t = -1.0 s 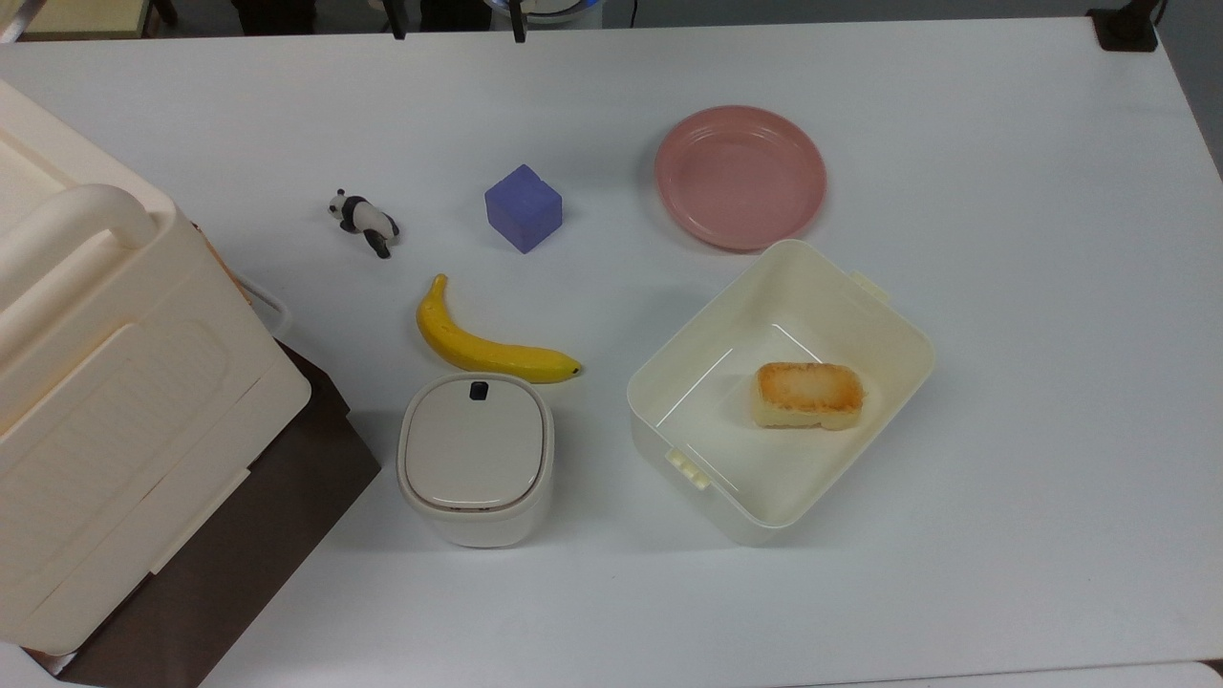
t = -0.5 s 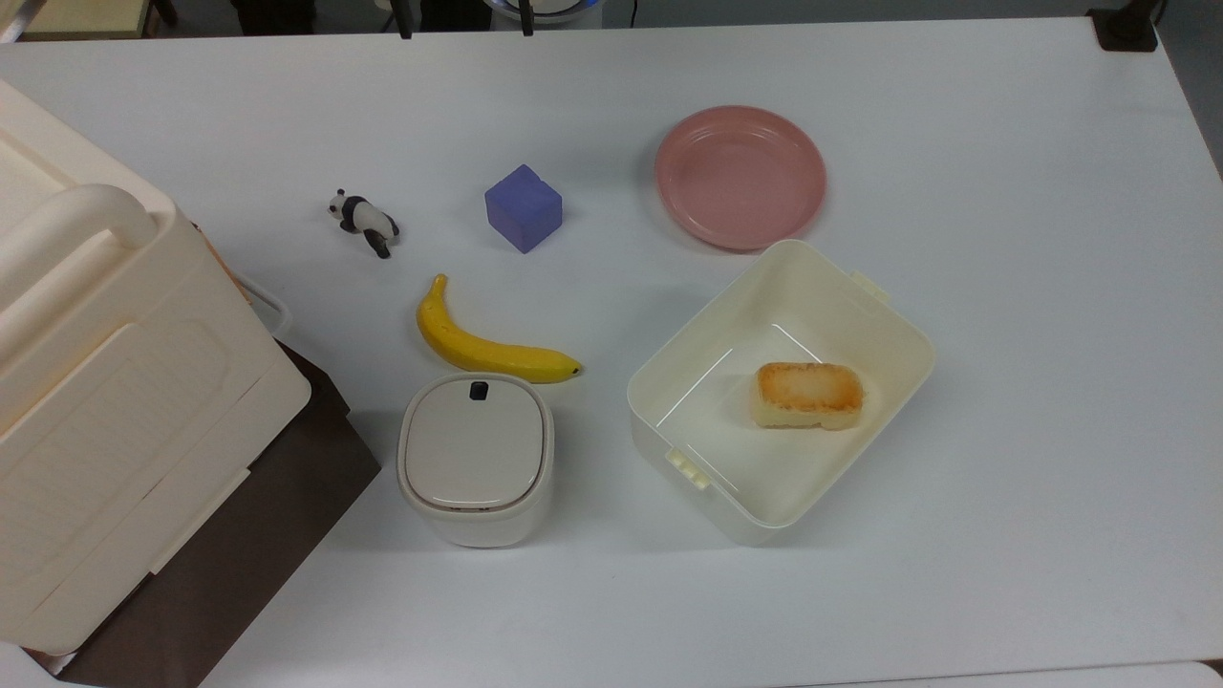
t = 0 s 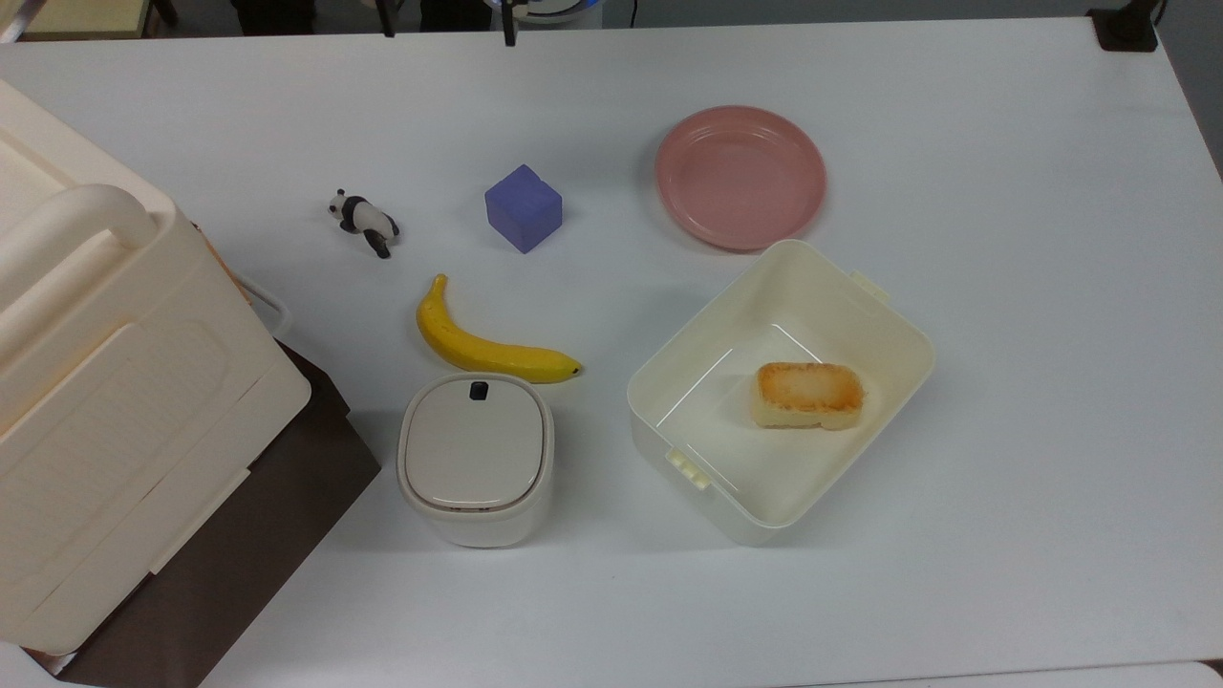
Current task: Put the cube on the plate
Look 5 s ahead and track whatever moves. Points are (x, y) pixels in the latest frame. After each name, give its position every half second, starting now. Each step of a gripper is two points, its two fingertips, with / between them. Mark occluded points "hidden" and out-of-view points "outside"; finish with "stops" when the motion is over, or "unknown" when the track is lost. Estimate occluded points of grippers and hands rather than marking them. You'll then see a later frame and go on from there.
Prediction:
purple cube: (524, 208) (524, 208) (524, 208) (524, 208) (524, 208) (524, 208) (524, 208) (524, 209) (529, 211) (556, 205) (626, 177)
robot gripper: (390, 34)/(510, 44) (376, 38)/(497, 55) (380, 38)/(501, 52) outside (424, 34)/(537, 34) (474, 103)/(575, 92) (475, 159)/(564, 144) (487, 204)/(566, 182) (497, 215)/(563, 194) (530, 204)/(583, 190) (599, 174)/(655, 164)

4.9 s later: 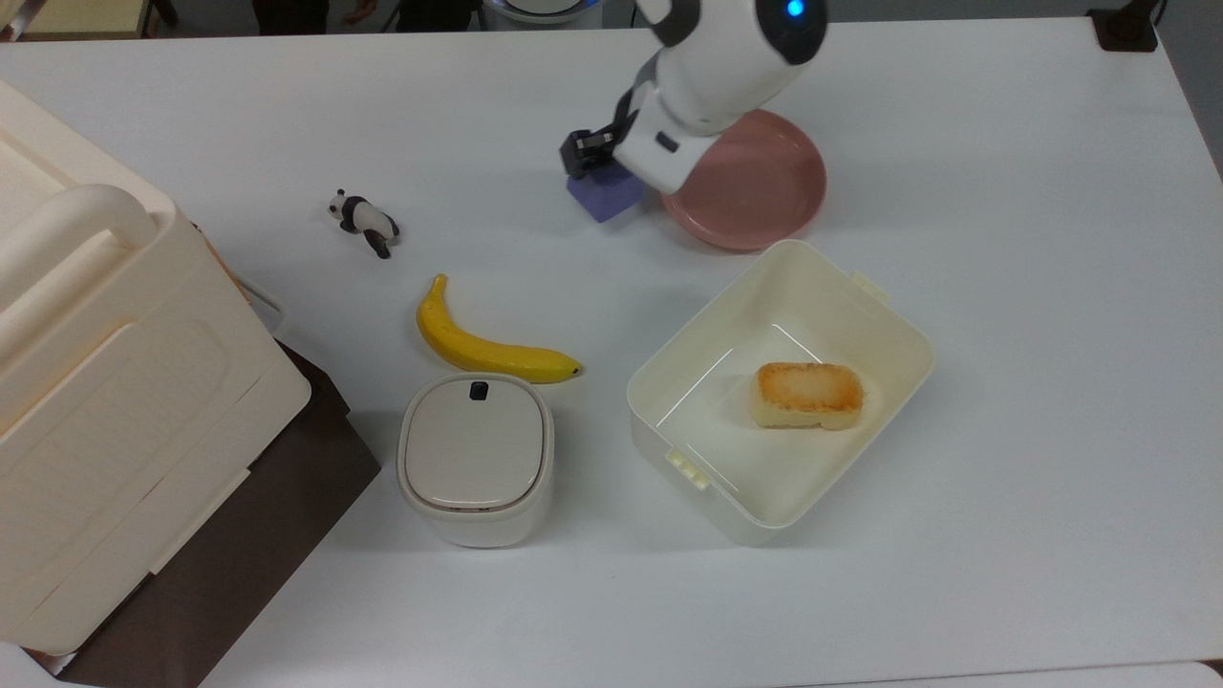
purple cube: (606, 180) (690, 170) (705, 184) stops
robot gripper: (579, 178)/(634, 166) (661, 160)/(719, 159) (673, 158)/(742, 156) (677, 157)/(751, 156) (612, 145)/(701, 158) (412, 64)/(526, 86) outside outside outside outside outside

